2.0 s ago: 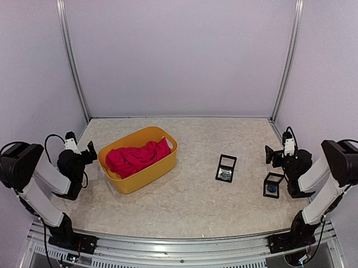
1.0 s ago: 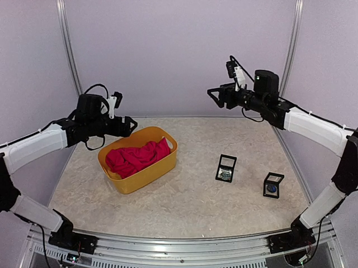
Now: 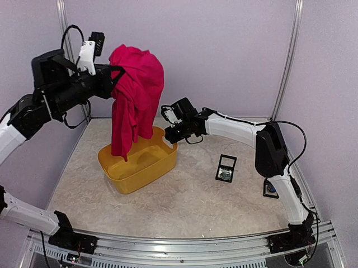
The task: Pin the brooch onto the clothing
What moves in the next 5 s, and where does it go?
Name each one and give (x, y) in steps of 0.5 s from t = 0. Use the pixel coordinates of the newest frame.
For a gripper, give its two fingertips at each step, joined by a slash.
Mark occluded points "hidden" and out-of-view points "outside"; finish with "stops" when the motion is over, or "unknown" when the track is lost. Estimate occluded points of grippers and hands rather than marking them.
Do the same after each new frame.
red T-shirt: (135, 94) (99, 94) (114, 125) (163, 193) stops
yellow plastic basket: (139, 160) (147, 152) (171, 125) (160, 127) (161, 127) (159, 128) (142, 127) (83, 135) stops
robot's left gripper: (121, 69)/(123, 69) (74, 35)/(76, 35) (124, 86)/(126, 87) (156, 143)/(170, 162) (154, 131)/(164, 149) (157, 125)/(164, 140) (151, 134)/(151, 134) (96, 131)/(96, 130) (91, 124)/(106, 123) (100, 74)/(122, 77) (118, 122)/(137, 131)
robot's right gripper: (166, 138)/(171, 136) (175, 132)/(175, 132) (201, 114)/(201, 114) (186, 116)/(192, 118) (187, 106)/(199, 105) (179, 166)/(187, 158) (202, 137)/(213, 127) (231, 133)/(242, 124) (231, 152)/(240, 141) (228, 162)/(233, 154) (228, 162)/(229, 161)

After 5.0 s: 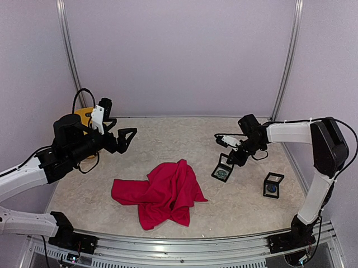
black display box with green brooch: (223, 168) (232, 152) (250, 135) (255, 132) stops
black display box: (272, 185) (272, 185) (272, 185) (272, 185) (272, 185) (272, 185) (272, 185) (272, 185) (270, 179) (268, 157) (266, 154)
round blue brooch with white back: (271, 189) (271, 189) (271, 189) (271, 189) (271, 189) (271, 189) (271, 189) (271, 189) (269, 182) (265, 160) (264, 156)
robot's left gripper: (117, 121)/(136, 130) (118, 131)/(137, 138) (121, 137)/(140, 144) (122, 140)/(142, 147) (122, 137)/(141, 145) (125, 133)/(144, 142) (126, 135)/(144, 146) (126, 136)/(144, 148) (125, 138)/(143, 150) (127, 143)/(144, 155) (127, 145)/(144, 157)
robot's right gripper: (228, 162)/(229, 161) (241, 145)/(242, 144) (258, 132)/(259, 132) (259, 131)/(263, 130) (262, 122)/(272, 116) (271, 177)/(273, 158) (272, 180)/(273, 168) (271, 178)/(272, 173) (270, 172)/(271, 170) (269, 149)/(270, 148) (271, 147)/(272, 147)

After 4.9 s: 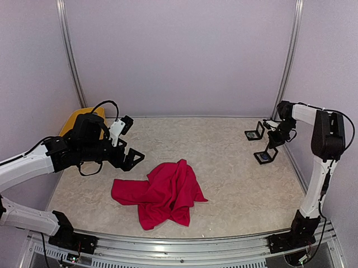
red T-shirt: (163, 193) (163, 193) (163, 193) (163, 193) (163, 193) (163, 192) (162, 190) (167, 167) (175, 140) (184, 104) (176, 127)
robot's left gripper: (127, 145)/(144, 157) (128, 147)/(145, 159) (128, 147)/(145, 159) (125, 150)/(143, 154) (142, 199)/(151, 207) (139, 222)/(152, 236) (141, 219)/(148, 226) (128, 133)/(129, 133) (108, 82)/(108, 82) (117, 40)/(118, 40) (121, 102)/(126, 103)
robot's right gripper: (270, 147)/(271, 147) (271, 145)/(272, 145) (263, 144)/(276, 143) (242, 94)/(254, 89) (189, 204)/(192, 196) (175, 224)/(182, 212) (185, 214)/(185, 214) (204, 105)/(204, 105) (236, 64)/(236, 64) (235, 24)/(235, 24) (227, 85)/(227, 85)

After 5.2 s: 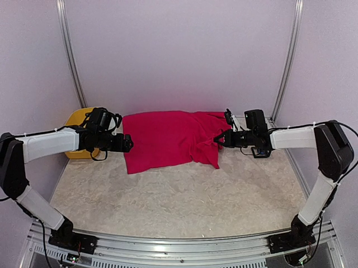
red T-shirt: (172, 138) (171, 139) (171, 139) (175, 150) (180, 160) (184, 167) (184, 171) (183, 172) (182, 174) stops
robot's left gripper: (116, 144)/(133, 144) (120, 159)/(134, 156) (121, 168)/(136, 164) (122, 171)/(122, 171) (107, 173)/(107, 173) (104, 176)/(104, 176) (102, 177)/(102, 177) (96, 171)/(108, 167) (114, 169)/(126, 168) (112, 174)/(124, 172) (112, 168)/(124, 165)
robot's right gripper: (215, 139)/(215, 139) (215, 136)/(215, 136) (215, 139)/(215, 139) (222, 145)/(222, 145) (236, 182)/(236, 182) (253, 181)/(260, 180) (222, 193)/(223, 192) (221, 209)/(221, 209) (225, 233)/(225, 233) (226, 213)/(226, 213) (239, 227)/(239, 227)

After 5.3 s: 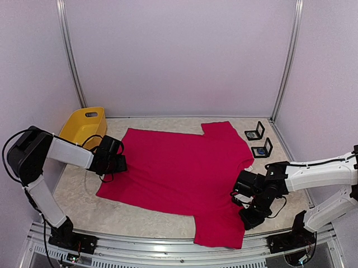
robot's left gripper: (113, 166)/(125, 164) (121, 146)/(133, 144) (112, 172)/(123, 169) (103, 173)/(117, 168) (91, 127)/(112, 124) (87, 145)/(107, 139) (94, 145)/(114, 140) (105, 146)/(124, 142) stops
robot's right gripper: (245, 229)/(245, 229) (233, 181)/(233, 181) (230, 168)/(230, 168) (226, 156)/(228, 155) (232, 136)/(251, 131) (251, 134)/(263, 132) (251, 142)/(256, 139) (256, 150)/(260, 147) (257, 151)/(261, 149) (260, 150)/(263, 148) (264, 148)/(264, 148)

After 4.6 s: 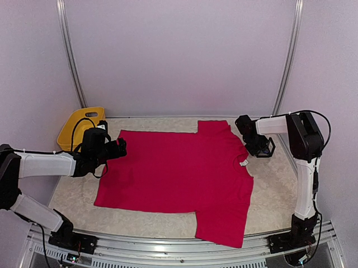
round blue brooch with white back: (264, 151) (263, 151) hidden hidden (205, 106) (195, 105) (194, 104) (195, 107) (197, 111) (199, 114) (200, 117)
robot's left gripper: (106, 146)/(125, 143) (106, 146)/(125, 143) (107, 144)/(127, 141) (127, 127)/(148, 130) (170, 102)/(177, 116) (187, 111)/(189, 117) (190, 107)/(190, 108) (192, 109)/(192, 109) (194, 113)/(194, 113) (195, 116)/(195, 117) (196, 120)/(196, 120)
robot's right gripper: (261, 150)/(264, 148) (264, 148)/(264, 148) (265, 143)/(265, 143) (238, 115)/(238, 115) (207, 102)/(207, 102) (201, 101)/(201, 101) (201, 102)/(201, 102) (201, 107)/(200, 101) (200, 114)/(198, 104) (198, 113)/(197, 108) (200, 121)/(198, 111)

